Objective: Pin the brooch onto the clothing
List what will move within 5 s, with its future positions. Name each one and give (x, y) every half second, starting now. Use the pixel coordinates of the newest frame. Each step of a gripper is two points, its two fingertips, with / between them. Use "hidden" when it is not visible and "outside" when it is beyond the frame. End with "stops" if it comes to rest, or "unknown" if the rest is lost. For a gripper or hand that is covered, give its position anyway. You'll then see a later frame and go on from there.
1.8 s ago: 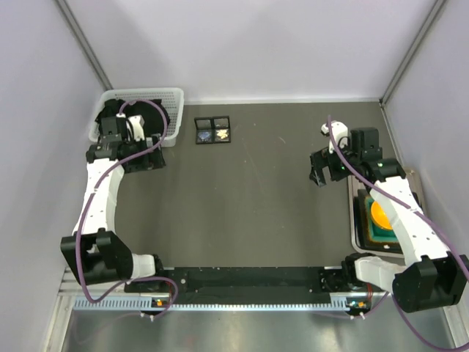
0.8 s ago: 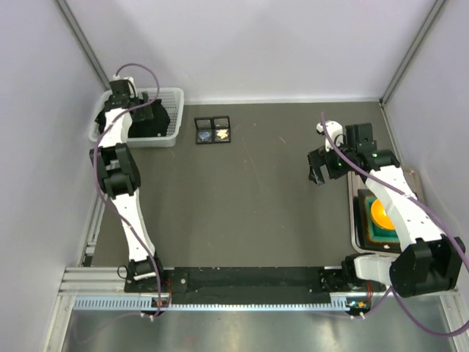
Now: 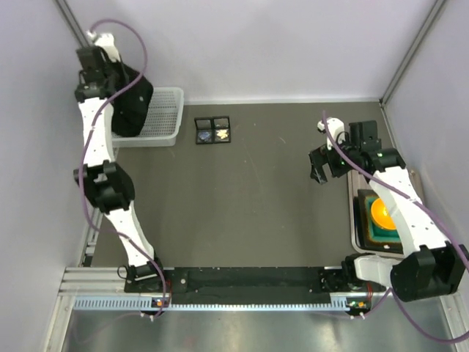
black button-up shirt: (129, 101) (181, 128) (228, 193) (218, 218) (214, 223) (213, 223) (222, 206) (232, 191) (229, 202) (225, 211) (215, 204)
robot's left gripper: (125, 78)/(125, 78) (134, 48)/(134, 48) (216, 174)/(217, 175) (173, 220)/(175, 232) (185, 199)/(190, 215) (201, 216)/(203, 228) (197, 180)/(197, 180) (180, 157)/(180, 157) (175, 170)/(190, 189) (231, 154)/(242, 178) (222, 164)/(222, 164)
robot's right gripper: (311, 174)/(332, 162) (312, 177)/(332, 162) (310, 180)/(329, 165) (300, 190)/(315, 177) (266, 196)/(273, 182) (246, 215)/(250, 206) (274, 175)/(274, 175) (313, 154)/(313, 154) (300, 167)/(300, 167) (262, 162)/(262, 162) (232, 151)/(232, 150)

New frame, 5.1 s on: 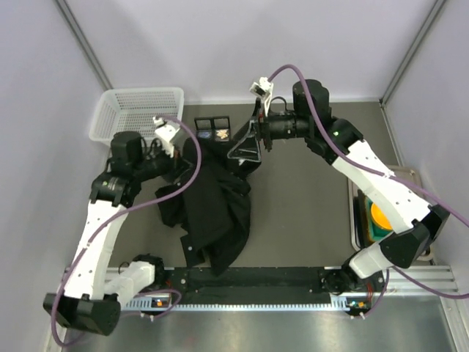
black button-up shirt: (211, 202) (197, 216) (195, 218) (195, 216) (202, 182) (219, 198) (227, 208) stops
robot's left gripper: (192, 165)/(192, 165) (149, 207)/(149, 207) (147, 213)/(147, 213) (150, 211)/(150, 211) (158, 162)/(158, 162) (167, 183)/(167, 184) (175, 201)/(182, 224) (203, 211)/(206, 227) (205, 207)/(205, 207) (195, 215)/(195, 215) (189, 212)/(186, 231)
robot's right gripper: (228, 154)/(233, 139) (237, 171)/(246, 157) (228, 170)/(239, 159) (225, 178)/(231, 170) (256, 133)/(256, 133) (288, 161)/(288, 161) (277, 214)/(277, 214) (283, 221)/(283, 221) (288, 206)/(288, 206) (279, 208)/(284, 194) (286, 210)/(287, 188)

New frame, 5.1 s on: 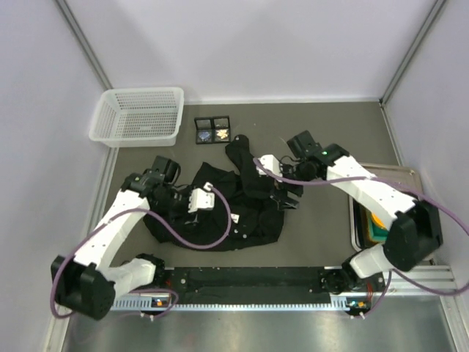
black button-up shirt: (227, 209) (226, 209) (227, 208) (237, 203) (239, 212) (238, 213) (238, 214) (237, 215) (236, 214) (236, 214) (233, 175)
robot's left gripper: (196, 207)/(195, 225) (197, 217)/(197, 236) (198, 224)/(199, 227) (199, 197)/(199, 197) (191, 242)/(191, 242) (191, 237)/(191, 237) (191, 235)/(191, 236) (190, 234)/(188, 240) (190, 230)/(189, 242) (193, 232)/(192, 240) (198, 181)/(198, 181)
robot's right gripper: (278, 208)/(279, 187) (256, 195)/(262, 178) (275, 185)/(275, 185) (321, 193)/(321, 193) (306, 200)/(314, 185) (276, 213)/(274, 198) (265, 223)/(261, 209) (271, 222)/(271, 222) (274, 213)/(274, 213) (276, 215)/(276, 215) (284, 155)/(284, 155)

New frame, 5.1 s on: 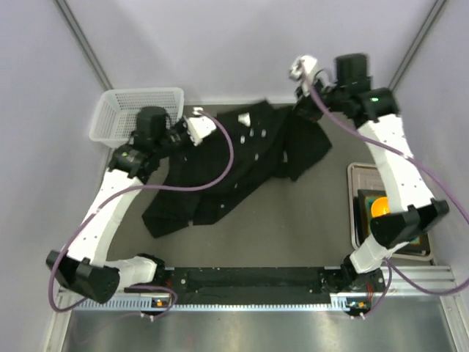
black button-up shirt: (232, 161) (242, 148) (252, 136) (269, 155) (260, 179) (245, 203) (245, 237) (245, 238) (248, 230) (250, 223) (250, 222)
robot's left gripper: (201, 139)/(201, 139) (196, 176)/(196, 176) (182, 111)/(182, 111) (168, 98)/(168, 98) (150, 96)/(150, 96) (195, 132)/(196, 133) (170, 153)/(182, 161) (180, 180)/(190, 185) (185, 175)/(185, 175) (157, 186)/(171, 196) (159, 229)/(170, 238)
robot's right gripper: (292, 110)/(292, 110) (293, 153)/(293, 153) (324, 86)/(324, 86) (365, 86)/(365, 86) (378, 85)/(378, 85) (289, 121)/(297, 108) (289, 159)/(302, 140) (293, 189)/(303, 179) (303, 168)/(303, 168) (303, 172)/(317, 162) (300, 166)/(315, 155)

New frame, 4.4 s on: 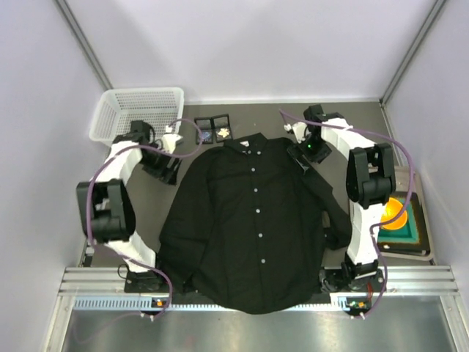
robot's left gripper: (162, 177)/(176, 185) (157, 227)/(169, 237) (161, 229)/(161, 229) (131, 176)/(147, 188) (135, 222)/(152, 232) (133, 230)/(133, 230) (93, 234)/(93, 234) (83, 215)/(95, 226) (189, 209)/(185, 232) (211, 274)/(197, 288) (206, 282)/(199, 288)
robot's right gripper: (303, 173)/(317, 163) (300, 165)/(315, 154) (300, 171)/(315, 160) (300, 177)/(315, 167) (297, 188)/(310, 176) (290, 209)/(300, 194) (287, 222)/(295, 206) (287, 230)/(292, 212) (287, 233)/(291, 220) (293, 226)/(298, 215) (294, 225)/(300, 214)

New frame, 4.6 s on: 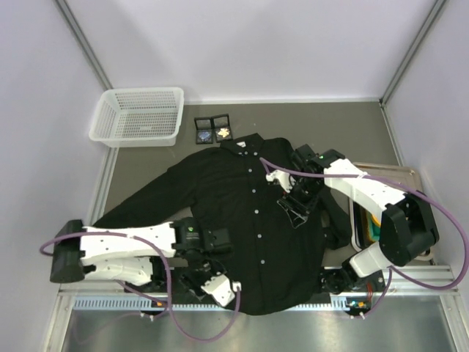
black button-up shirt: (245, 221) (244, 222) (244, 224) (243, 225) (243, 225) (243, 225) (230, 222) (219, 219) stops
robot's left gripper: (209, 282)/(195, 294) (203, 283)/(199, 287) (202, 290)/(202, 290) (202, 275)/(192, 281) (183, 190)/(188, 197) (162, 195)/(167, 199) (147, 185)/(147, 185) (155, 170)/(164, 182) (273, 248)/(266, 268) (307, 267)/(303, 287) (298, 271)/(298, 272)
robot's right gripper: (294, 225)/(300, 214) (294, 224)/(300, 214) (294, 223)/(300, 213) (296, 222)/(305, 208) (301, 217)/(309, 206) (296, 224)/(302, 213) (295, 224)/(302, 213) (304, 227)/(311, 213) (306, 215)/(316, 205) stops

